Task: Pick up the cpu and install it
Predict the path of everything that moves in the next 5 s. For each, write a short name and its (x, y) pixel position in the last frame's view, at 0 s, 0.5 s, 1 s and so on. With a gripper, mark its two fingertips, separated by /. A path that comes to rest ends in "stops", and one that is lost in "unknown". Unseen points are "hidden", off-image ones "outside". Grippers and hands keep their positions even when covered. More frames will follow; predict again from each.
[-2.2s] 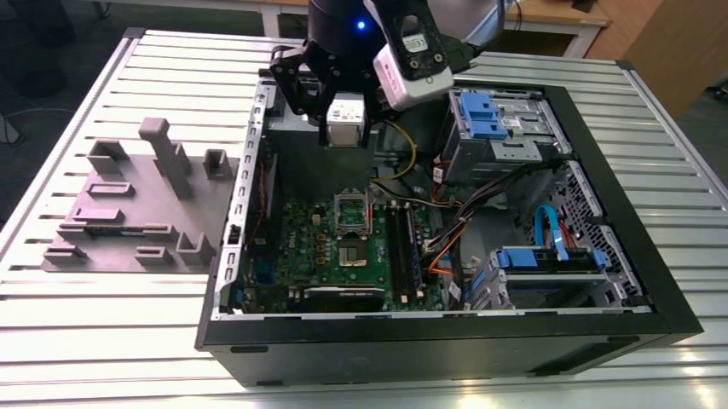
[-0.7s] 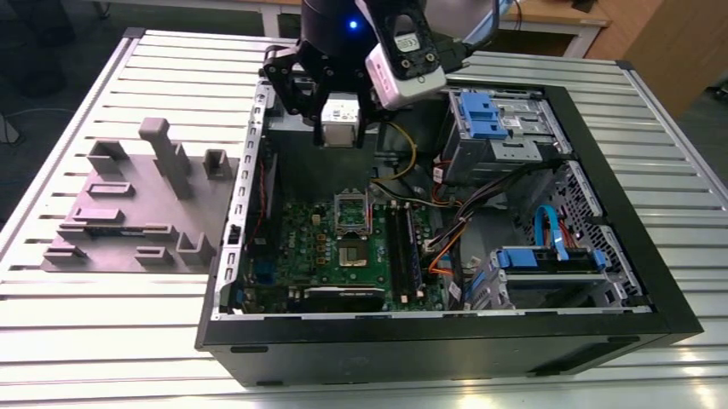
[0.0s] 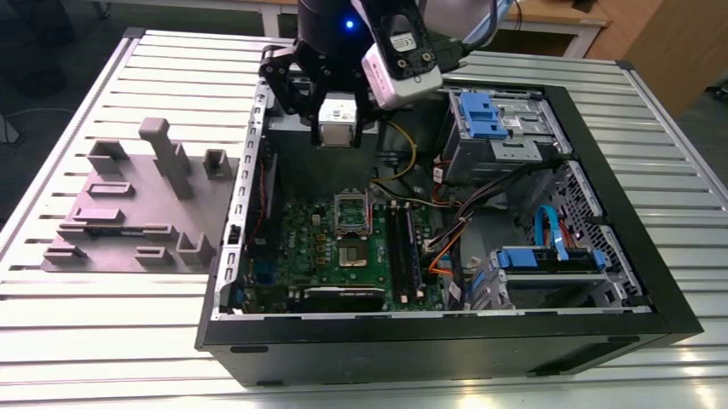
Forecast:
square silver CPU: (336, 135) (333, 135) (331, 135) (330, 135) (328, 135) (326, 135) stops

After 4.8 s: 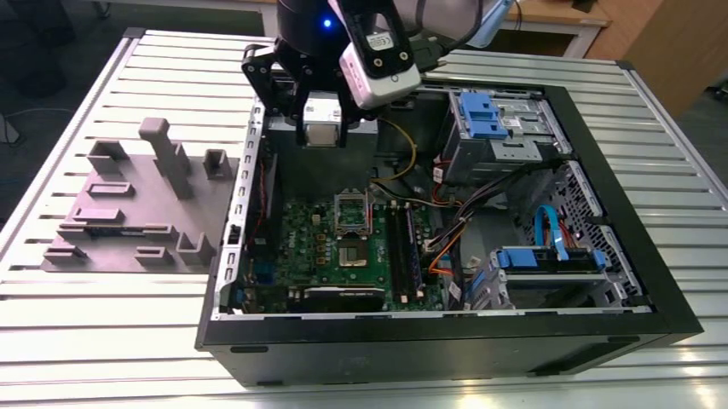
square silver CPU: (321, 135) (321, 137) (322, 139) (323, 142) (326, 146) (328, 151) (331, 155) (331, 156) (331, 156) stops
gripper: (341, 143)/(305, 141) (341, 143)/(305, 141) (341, 146)/(305, 143) (342, 151)/(306, 149) (343, 158)/(308, 156) (350, 162)/(315, 160) (350, 164)/(315, 162) (350, 164)/(315, 162) (350, 164)/(315, 162) (350, 166)/(315, 164) (350, 170)/(316, 168)

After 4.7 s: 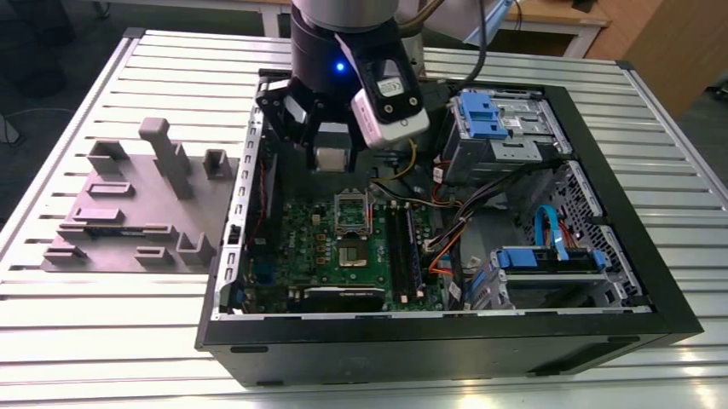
square silver CPU: (331, 160) (331, 163) (331, 166) (331, 166) (331, 167) (331, 168) (332, 171) (334, 177) (336, 184) (339, 191) (341, 198)
gripper: (350, 168)/(316, 166) (349, 172)/(316, 170) (349, 174)/(316, 172) (349, 174)/(316, 172) (349, 175)/(316, 173) (349, 175)/(316, 173) (350, 179)/(316, 177) (355, 185)/(323, 183) (356, 191)/(324, 190) (357, 200)/(325, 199) (357, 206)/(326, 205)

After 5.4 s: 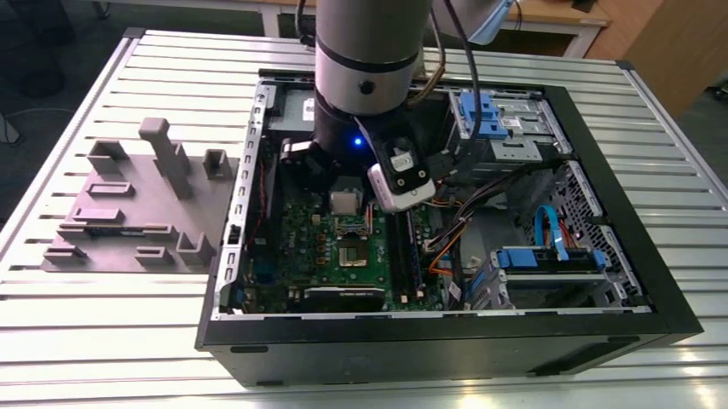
square silver CPU: (344, 203) (344, 207) (344, 211) (344, 215) (344, 216) (344, 220) (346, 224) (351, 229) (353, 232) (353, 236) (353, 239)
gripper: (362, 210)/(330, 208) (362, 214)/(331, 213) (361, 218)/(331, 217) (361, 222)/(331, 221) (361, 222)/(331, 221) (361, 227)/(331, 225) (362, 231)/(333, 229) (369, 234)/(340, 233) (369, 238)/(341, 237) (369, 242)/(341, 241) (369, 245)/(341, 244)

